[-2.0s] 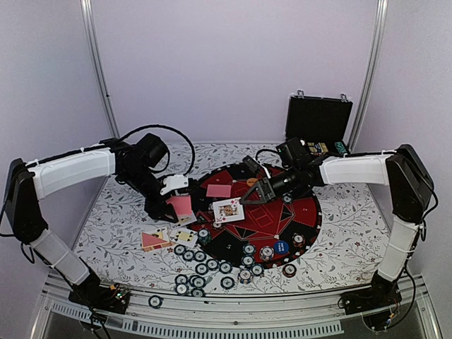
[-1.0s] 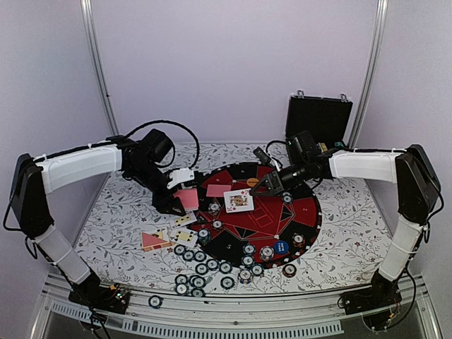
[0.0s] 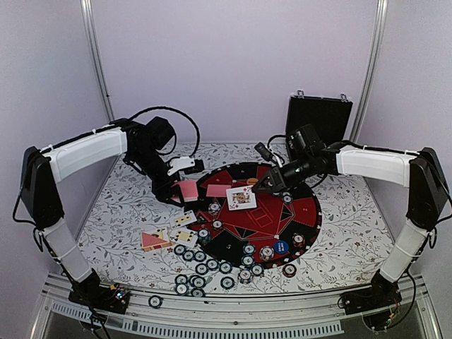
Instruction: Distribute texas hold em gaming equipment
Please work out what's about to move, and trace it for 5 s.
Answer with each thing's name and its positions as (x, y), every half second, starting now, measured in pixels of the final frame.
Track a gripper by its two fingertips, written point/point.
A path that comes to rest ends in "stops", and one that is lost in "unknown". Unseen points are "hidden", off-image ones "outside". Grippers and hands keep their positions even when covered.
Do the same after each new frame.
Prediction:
red-backed card deck: (185, 192) (180, 185) (177, 185) (177, 189) (180, 188) (184, 185) (186, 186) (188, 187) (188, 189) (187, 191) (187, 193)
face-up court card: (241, 198) (194, 217) (181, 234) (184, 236) stops
red-backed playing card: (185, 190) (180, 183) (177, 183) (177, 186) (180, 186) (184, 183) (186, 184) (190, 185) (194, 186) (204, 186) (230, 180)
robot's left gripper: (181, 191)/(183, 205) (175, 185)/(178, 198) (172, 185)/(175, 199) (172, 188)/(175, 202) (176, 188)/(179, 202) (181, 185)/(183, 199) (185, 186)/(187, 201) (185, 185)/(187, 200) (184, 187)/(186, 202) (183, 190)/(186, 205) (183, 191)/(185, 206)
robot's right gripper: (253, 190)/(253, 190) (206, 208)/(206, 208) (187, 208)/(190, 210) (213, 204)/(219, 208) (203, 175)/(207, 182) (193, 181)/(197, 188) (186, 185)/(190, 193) (189, 186)/(192, 191) (198, 186)/(200, 189) (210, 185)/(211, 185) (242, 177)/(242, 178)

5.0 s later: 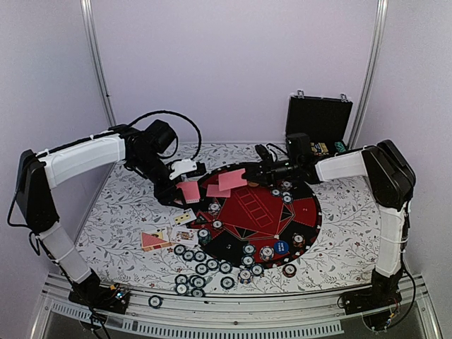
red-backed playing card: (232, 179) (263, 175) (261, 172) (263, 169) (263, 171) (263, 172) (262, 173) hidden hidden hidden hidden
red-backed playing card: (186, 191) (186, 191) (186, 191) (186, 191) (187, 191) (187, 190) (188, 189) (189, 188) (191, 189) (191, 190) (196, 190)
robot's right gripper: (244, 177)/(244, 177) (272, 174)/(272, 174) (268, 171)/(269, 171) (271, 169)/(272, 169) (272, 169)/(278, 174) (260, 154)/(268, 161) (214, 181)/(220, 191) (201, 184)/(205, 195) (190, 186)/(194, 197) (189, 189)/(192, 197) (196, 189)/(199, 195)

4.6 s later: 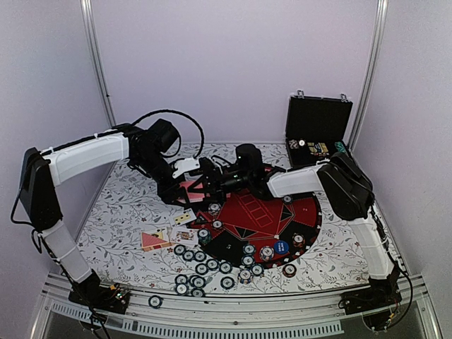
red-backed playing card: (192, 190) (198, 190) (204, 190) (238, 195) (260, 216) (263, 226) stops
robot's right gripper: (191, 190)/(193, 197) (198, 189)/(200, 194) (207, 190)/(208, 191) (242, 192)/(242, 194) (264, 217)/(265, 218) (268, 215)/(276, 220) (254, 186)/(262, 194) (204, 181)/(209, 192) (192, 183)/(197, 194) (188, 186)/(193, 197) (199, 188)/(201, 195)

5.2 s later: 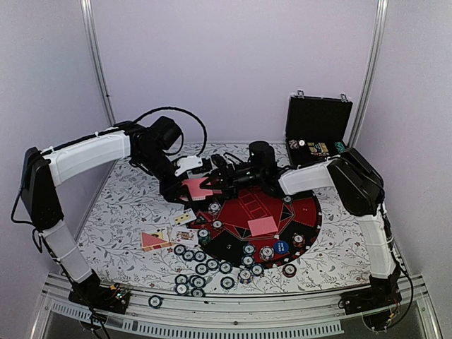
red-backed playing card: (197, 187) (208, 186) (224, 175) (223, 175) (222, 180) (220, 185) (219, 189) stops
robot's right gripper: (202, 187)/(204, 193) (212, 189)/(213, 191) (231, 175)/(231, 176) (227, 169)/(228, 170) (221, 178)/(224, 183) (222, 172)/(230, 180) (225, 176)/(233, 185) (207, 189)/(211, 200) (195, 185)/(199, 195) (188, 188)/(192, 197) (200, 188)/(202, 194)

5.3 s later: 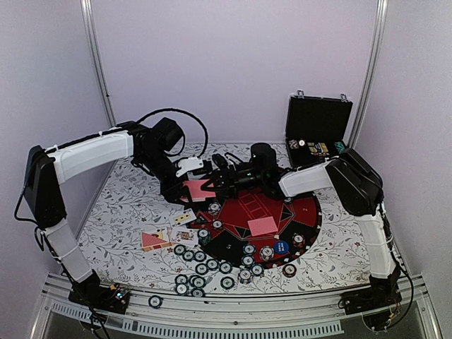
red-backed playing card: (200, 189) (220, 182) (254, 146) (259, 161) (261, 172) hidden hidden hidden hidden hidden (261, 172)
red-backed playing card: hidden (193, 189) (193, 189) (193, 189) (193, 189) (194, 189) (194, 189) (195, 188) (196, 188) (201, 190) (205, 189)
robot's right gripper: (204, 187)/(205, 191) (227, 178)/(227, 178) (260, 145)/(260, 146) (265, 165)/(266, 167) (267, 162)/(274, 168) (257, 155)/(266, 164) (214, 178)/(220, 190) (194, 184)/(200, 196) (190, 188)/(194, 198) (202, 189)/(204, 196) (223, 186)/(224, 188)

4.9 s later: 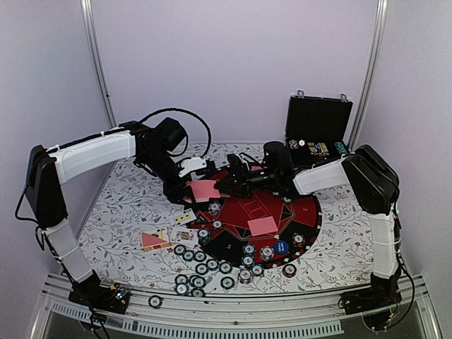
red-backed playing card: (263, 226) (263, 226) (263, 226) (263, 226) (263, 226) (263, 226) (263, 226) (263, 226) (263, 226) (266, 230) (273, 237)
red-backed playing card: (205, 189) (205, 189) (206, 189) (206, 189) (212, 187) (256, 201) (263, 222) (263, 223) (263, 223) (265, 229) (272, 236)
robot's right gripper: (217, 186)/(217, 189) (235, 178)/(237, 188) (211, 181)/(214, 191) (211, 192)/(212, 195) (221, 191)/(222, 192) (264, 201)/(264, 201) (273, 218)/(283, 223) (257, 190)/(269, 193) (240, 210)/(252, 210) (250, 221)/(261, 220) (258, 228)/(269, 227)

